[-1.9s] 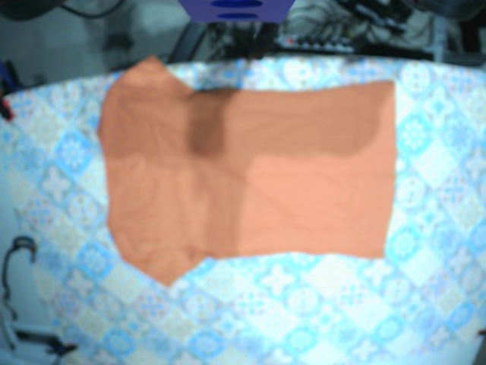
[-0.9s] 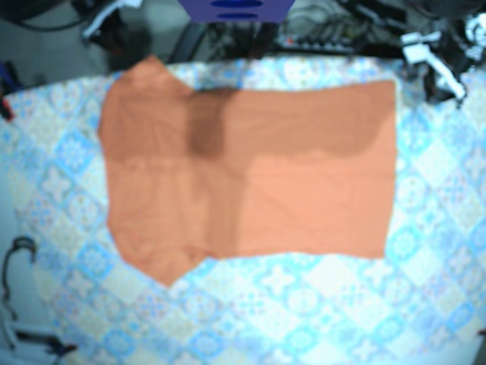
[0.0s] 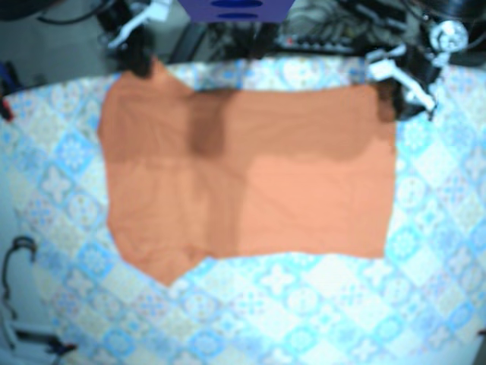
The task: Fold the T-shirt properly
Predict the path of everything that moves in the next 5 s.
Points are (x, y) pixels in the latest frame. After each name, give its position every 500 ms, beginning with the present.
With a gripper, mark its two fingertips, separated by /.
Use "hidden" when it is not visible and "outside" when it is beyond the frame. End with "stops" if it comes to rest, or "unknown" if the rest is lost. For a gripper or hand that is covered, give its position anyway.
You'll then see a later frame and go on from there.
robot's left gripper: (411, 120)/(408, 109) (411, 119)/(409, 108) (417, 122)/(415, 110) (418, 122)/(416, 111) (418, 122)/(416, 111) (418, 123)/(416, 111) (422, 126)/(420, 115) (422, 127)/(420, 115) (411, 121)/(408, 109) (404, 90)/(401, 79) (402, 92)/(400, 80)
robot's right gripper: (139, 69)/(136, 77) (142, 59)/(137, 73) (142, 53)/(137, 66) (149, 59)/(145, 72) (148, 70)/(143, 83) (146, 69)/(142, 82) (142, 72)/(138, 84) (143, 84)/(139, 96) (140, 92)/(140, 93) stops

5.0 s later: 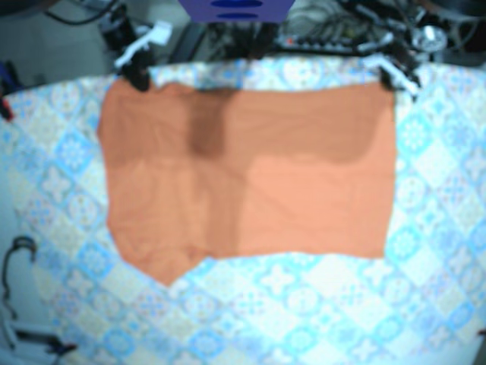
orange T-shirt: (241, 173) (241, 173) (241, 173) (241, 174) (241, 174) (241, 174) (241, 174) (241, 173) (239, 160) (237, 147) (236, 141)
robot's left gripper: (402, 92)/(400, 80) (404, 90)/(403, 79) (398, 100)/(396, 84) (398, 112)/(396, 97) (387, 123)/(385, 107) (387, 124)/(384, 108) (385, 114)/(385, 112) (382, 105)/(382, 104) (387, 92)/(387, 91) (394, 73)/(393, 73) (394, 61)/(394, 60)
robot's right gripper: (139, 91)/(139, 91) (143, 90)/(143, 90) (146, 89)/(146, 90) (146, 89)/(146, 90) (146, 89)/(146, 90) (146, 89)/(146, 90) (146, 89)/(146, 90) (127, 90)/(127, 90) (116, 76)/(116, 77) (103, 62)/(103, 63) (98, 53)/(98, 53)

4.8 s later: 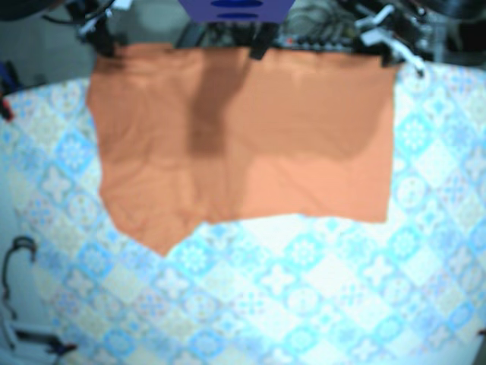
orange T-shirt: (236, 139) (236, 143) (236, 146) (237, 149) (238, 151) stops
robot's left gripper: (395, 67)/(395, 66) (394, 65)/(394, 65) (396, 91)/(396, 90) (397, 93)/(397, 92) (401, 101)/(401, 101) (405, 111)/(404, 110) (405, 113)/(405, 112) (398, 112)/(397, 111) (399, 126)/(396, 119) (401, 130)/(395, 116) (402, 134)/(394, 117)
robot's right gripper: (104, 56)/(104, 57) (98, 64)/(97, 64) (97, 87)/(97, 88) (113, 107)/(113, 108) (121, 115)/(121, 115) (127, 121)/(127, 121) (133, 120)/(133, 120) (132, 122)/(132, 122) (132, 118)/(132, 119) (132, 122)/(131, 126) (132, 121)/(130, 129)

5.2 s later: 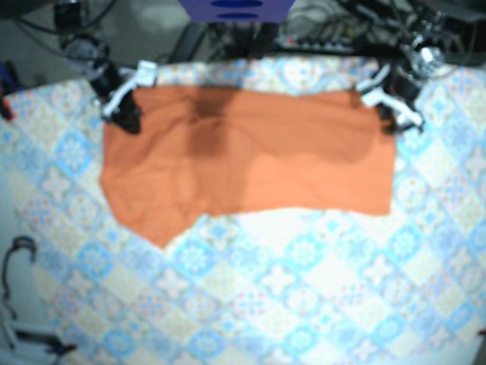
orange T-shirt: (238, 154) (238, 155) (238, 156) (238, 156) (233, 155) (228, 150) stops
robot's left gripper: (402, 134)/(394, 117) (401, 134)/(394, 117) (394, 130)/(387, 112) (396, 129)/(388, 112) (398, 127)/(391, 109) (397, 127)/(390, 110) (394, 126)/(386, 108) (394, 126)/(386, 108) (396, 136)/(386, 118) (394, 131)/(381, 114) (394, 131)/(381, 114)
robot's right gripper: (132, 128)/(130, 135) (140, 149)/(139, 156) (147, 157)/(146, 164) (140, 158)/(138, 165) (108, 152)/(107, 160) (105, 143)/(105, 151) (115, 152)/(113, 160) (99, 162)/(97, 170) (87, 192)/(83, 199) (86, 188)/(82, 195) (92, 178)/(88, 186)

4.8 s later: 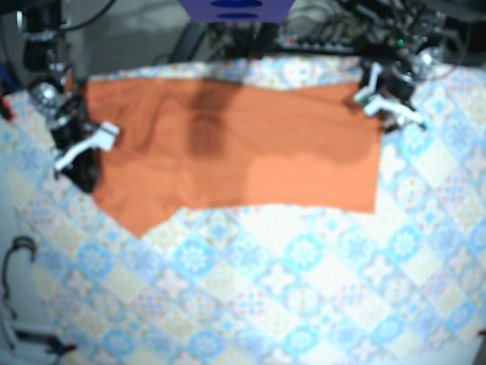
robot's left gripper: (394, 131)/(382, 114) (381, 118)/(369, 100) (383, 77)/(372, 58) (397, 84)/(386, 66) (402, 99)/(390, 82) (390, 81)/(380, 63) (395, 94)/(385, 76) (400, 91)/(390, 73) (400, 95)/(390, 77) stops
robot's right gripper: (88, 183)/(84, 191) (86, 168)/(82, 176) (83, 144)/(78, 151) (75, 123)/(70, 131) (78, 125)/(74, 132) (80, 123)/(76, 131) (81, 123)/(76, 130) (81, 121)/(76, 128) (83, 103)/(79, 110) (84, 81)/(80, 89) (89, 77)/(85, 85)

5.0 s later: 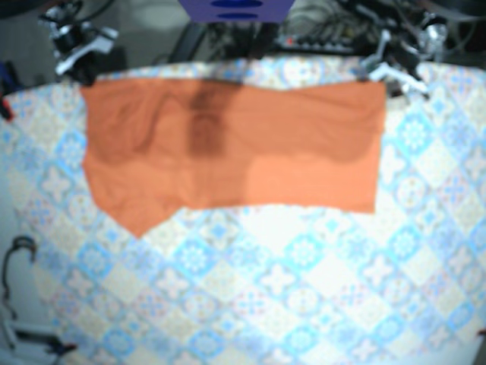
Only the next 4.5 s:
robot's left gripper: (400, 95)/(390, 78) (400, 95)/(390, 78) (398, 92)/(392, 81) (395, 87)/(395, 87) (400, 80)/(400, 80) (394, 75)/(394, 74) (394, 79)/(389, 69) (395, 99)/(389, 87) (382, 86)/(377, 73) (386, 91)/(376, 67)
robot's right gripper: (89, 77)/(85, 85) (87, 81)/(85, 84) (96, 81)/(96, 81) stops

